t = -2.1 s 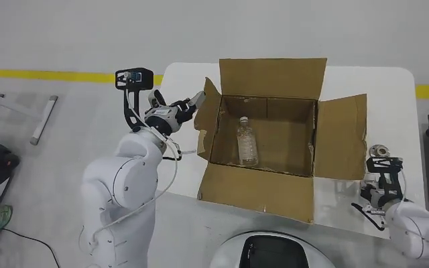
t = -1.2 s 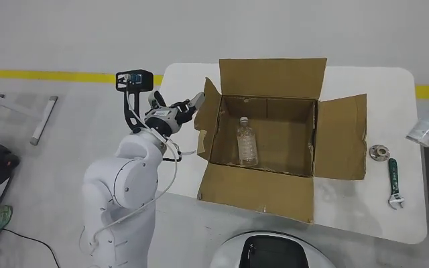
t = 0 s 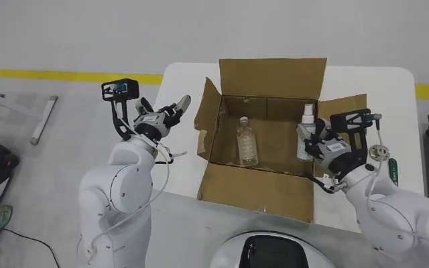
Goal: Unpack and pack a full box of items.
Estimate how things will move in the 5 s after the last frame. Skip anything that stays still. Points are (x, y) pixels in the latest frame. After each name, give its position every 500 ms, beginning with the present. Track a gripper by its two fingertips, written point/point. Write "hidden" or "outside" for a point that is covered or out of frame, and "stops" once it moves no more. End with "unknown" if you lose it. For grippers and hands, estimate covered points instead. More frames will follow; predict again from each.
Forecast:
white spray bottle: (306, 134) (277, 123) (264, 134) (263, 137) stops
robot's right gripper: (298, 127)/(309, 125) (271, 118)/(282, 116) (255, 128)/(265, 126) (240, 136)/(271, 125) (327, 83)/(366, 80) (425, 135)/(425, 135) (420, 167)/(420, 167) (418, 173)/(424, 173) (392, 177)/(415, 175) (389, 181)/(408, 180) (388, 181)/(408, 180)

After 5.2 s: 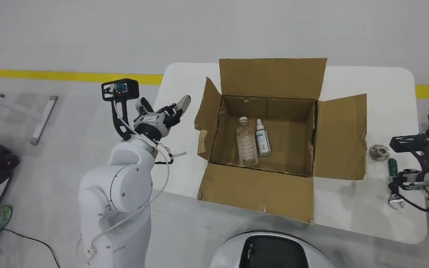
green-handled adjustable wrench: (395, 184) (395, 184) (395, 184) (393, 184) (368, 170) (337, 153) (306, 136) (283, 137) (277, 139) stops
robot's right gripper: (388, 180)/(409, 179) (389, 180)/(410, 179) (387, 181)/(405, 180) (392, 181)/(394, 181) (412, 147)/(414, 147) (383, 116)/(384, 116) (303, 127)/(305, 127) (272, 135)/(294, 129) (319, 104)/(364, 99) (401, 135)/outside (367, 149)/(407, 146)

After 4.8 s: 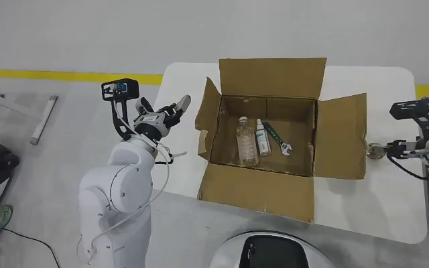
round metal flange: (375, 151) (375, 151) (375, 151) (375, 151) (376, 149) (382, 137) (391, 109) (337, 110) (292, 124) (291, 132) (297, 138)
robot's right gripper: (372, 150)/(424, 147) (367, 150)/(394, 148) (367, 150)/(393, 149) (367, 151)/(391, 150) (376, 150)/(382, 149) (381, 140)/(386, 140) (403, 103)/(409, 103) (332, 112)/(337, 110) (290, 127)/(294, 125) (278, 129)/(299, 120) (331, 81)/(343, 81)

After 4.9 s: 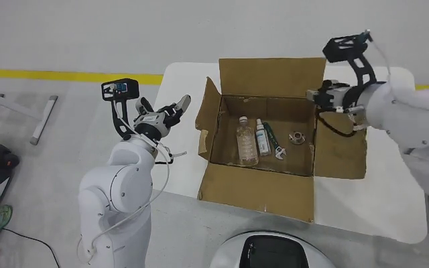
brown cardboard box: (272, 137) (272, 137) (268, 137) (264, 137) (262, 137) (263, 137) (264, 137) (264, 141) (261, 153) stops
robot's left gripper: (145, 105)/(191, 99) (145, 105)/(191, 99) (145, 105)/(191, 99) (145, 106)/(191, 100) (171, 114)/(183, 113) (214, 123)/(214, 123) (233, 136)/(234, 136) (200, 127)/(236, 138) (153, 132)/(195, 135) (152, 165)/(189, 179) (174, 162)/(207, 190)
robot's right gripper: (303, 95)/(324, 91) (394, 99)/(394, 100) (340, 120)/(340, 120) (300, 139)/(300, 139) (329, 110)/(329, 110) (351, 89)/(352, 89) (358, 68)/(358, 69) (309, 57)/(309, 57) (294, 99)/(294, 99) (287, 106)/(287, 106) (286, 105)/(286, 105)

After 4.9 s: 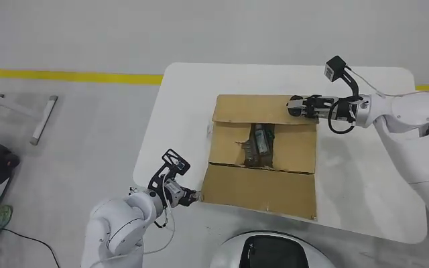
brown cardboard box: (261, 153) (265, 137) stops
robot's left gripper: (175, 167)/(207, 195) (180, 136)/(216, 163) (188, 122)/(226, 141) (188, 128)/(226, 142) (163, 123)/(204, 125) (151, 126)/(191, 126) (178, 129)/(213, 146) (182, 120)/(217, 136) (175, 109)/(214, 122) (189, 98)/(231, 119) (216, 99)/(255, 126)
robot's right gripper: (286, 105)/(286, 105) (297, 83)/(297, 83) (297, 93)/(297, 93) (281, 111)/(281, 111) (278, 116)/(279, 115) (279, 117)/(279, 117) (280, 120)/(280, 120) (278, 122)/(279, 122) (277, 123)/(277, 123) (290, 106)/(291, 106) (334, 93)/(334, 93)

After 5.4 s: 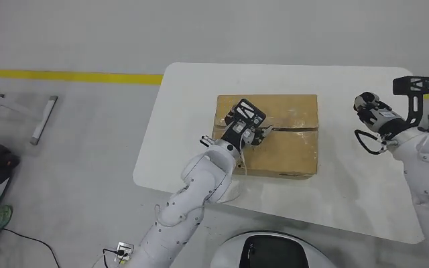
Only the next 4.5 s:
robot's left gripper: (236, 100)/(273, 130) (260, 100)/(299, 134) (187, 104)/(236, 117) (148, 118)/(198, 121) (141, 117)/(190, 119) (144, 113)/(192, 118) (127, 121)/(175, 120) (108, 133)/(156, 128) (112, 131)/(160, 127) (117, 127)/(164, 124)
robot's right gripper: (355, 97)/(356, 97) (375, 100)/(375, 100) (339, 100)/(340, 100) (295, 93)/(295, 93) (283, 115)/(283, 115) (296, 117)/(296, 117) (278, 106)/(278, 105) (234, 114)/(235, 114) (229, 118)/(229, 118) (241, 119)/(241, 119)

